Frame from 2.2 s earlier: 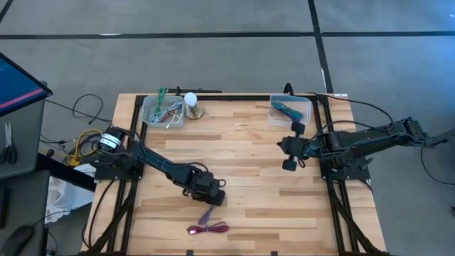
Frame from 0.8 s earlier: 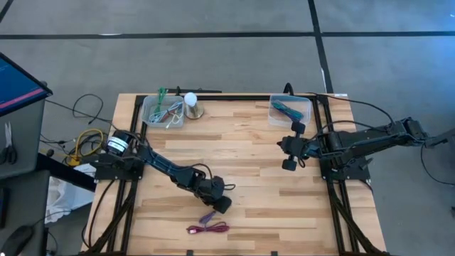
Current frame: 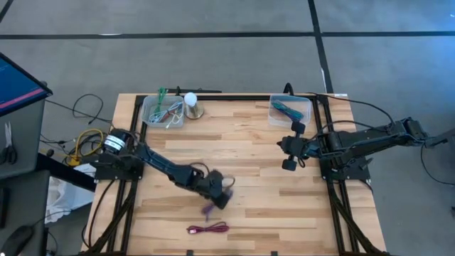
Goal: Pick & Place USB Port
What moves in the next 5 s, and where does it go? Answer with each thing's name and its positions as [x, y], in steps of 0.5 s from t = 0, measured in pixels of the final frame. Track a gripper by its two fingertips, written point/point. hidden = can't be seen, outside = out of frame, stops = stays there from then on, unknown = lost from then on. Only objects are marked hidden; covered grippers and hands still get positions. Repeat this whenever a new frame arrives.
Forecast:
purple coiled cable: [217, 203] [209, 162] [187, 128] [170, 109] [166, 111] stops
robot's left gripper: [222, 196]/[223, 197] [214, 159]/[214, 159] [192, 114]/[192, 114] [171, 99]/[171, 99] [164, 103]/[165, 103] [167, 97]/[174, 98] [203, 126]/[204, 129] [216, 169]/[216, 175] [222, 188]/[222, 194] [213, 206]/[214, 211] [208, 228]/[209, 232]

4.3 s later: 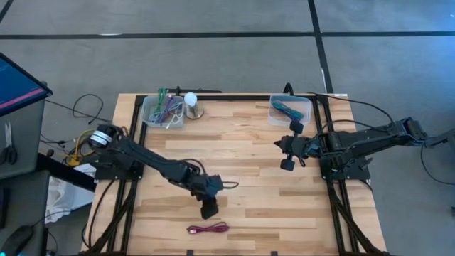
dark red USB cable: [209, 228] [209, 228] [209, 228] [209, 228] [209, 228] [209, 228] [209, 228] [209, 228] [208, 227] [208, 225] [215, 212]
robot's left gripper: [216, 201]/[217, 206] [212, 218]/[213, 222] [205, 231]/[206, 232] [227, 214]/[227, 215] [219, 217]/[219, 217] [217, 217]/[217, 218] [209, 214]/[211, 219] [208, 222]/[211, 231] [208, 224]/[210, 233] [211, 222]/[212, 225] [219, 212]/[219, 212]

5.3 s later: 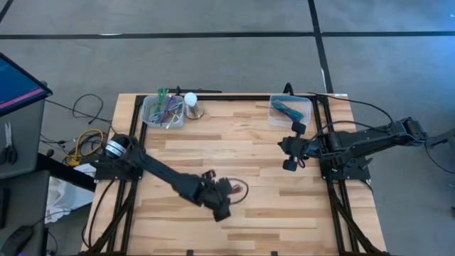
dark red USB cable: [223, 194] [239, 170] [243, 151] [243, 151] [243, 151] [243, 150] [252, 145] [277, 129] [294, 114] [296, 111] [292, 109]
robot's left gripper: [225, 195]/[226, 196] [246, 167]/[246, 167] [247, 151]/[248, 152] [248, 151]/[248, 152] [248, 151]/[248, 152] [248, 151]/[248, 152] [247, 147]/[248, 154] [242, 140]/[245, 150] [221, 133]/[225, 142] [199, 141]/[202, 146] [197, 144]/[199, 149]
robot's right gripper: [278, 144]/[278, 144] [277, 144]/[277, 144] [268, 163]/[267, 157] [252, 156]/[252, 146] [252, 151]/[252, 150] [252, 148]/[252, 148] [255, 145]/[255, 145] [271, 129]/[271, 129] [292, 112]/[292, 112] [294, 107]/[294, 107] [288, 104]/[288, 104]

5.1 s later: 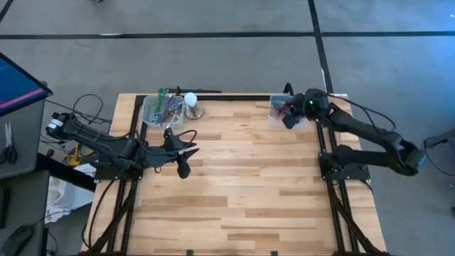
robot's left gripper: [197, 144]/[199, 149] [197, 144]/[199, 149] [197, 144]/[199, 149] [197, 144]/[199, 149] [197, 143]/[199, 147] [196, 155]/[196, 160] [175, 157]/[174, 163] [159, 151]/[157, 157] [147, 154]/[144, 159] [144, 156]/[141, 162] [157, 167]/[155, 172]
robot's right gripper: [286, 104]/[286, 104] [280, 106]/[281, 104] [283, 107]/[289, 102] [288, 104]/[297, 95] [285, 103]/[294, 94] [275, 130]/[277, 116] [299, 140]/[297, 123] [322, 142]/[318, 126] [323, 145]/[319, 128] [322, 145]/[319, 129] [309, 148]/[306, 133]

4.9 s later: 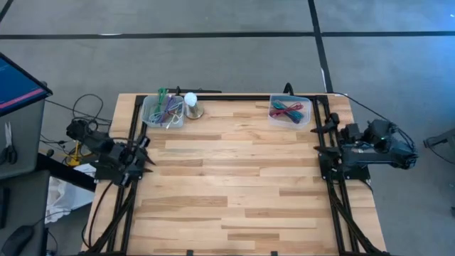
robot's left gripper: [155, 165]/[153, 171] [166, 170]/[163, 175] [169, 173]/[167, 178] [169, 172]/[167, 177] [170, 173]/[168, 178] [171, 169]/[170, 174] stops
robot's right gripper: [312, 148]/[309, 132] [296, 154]/[294, 139] [288, 158]/[287, 144] stops

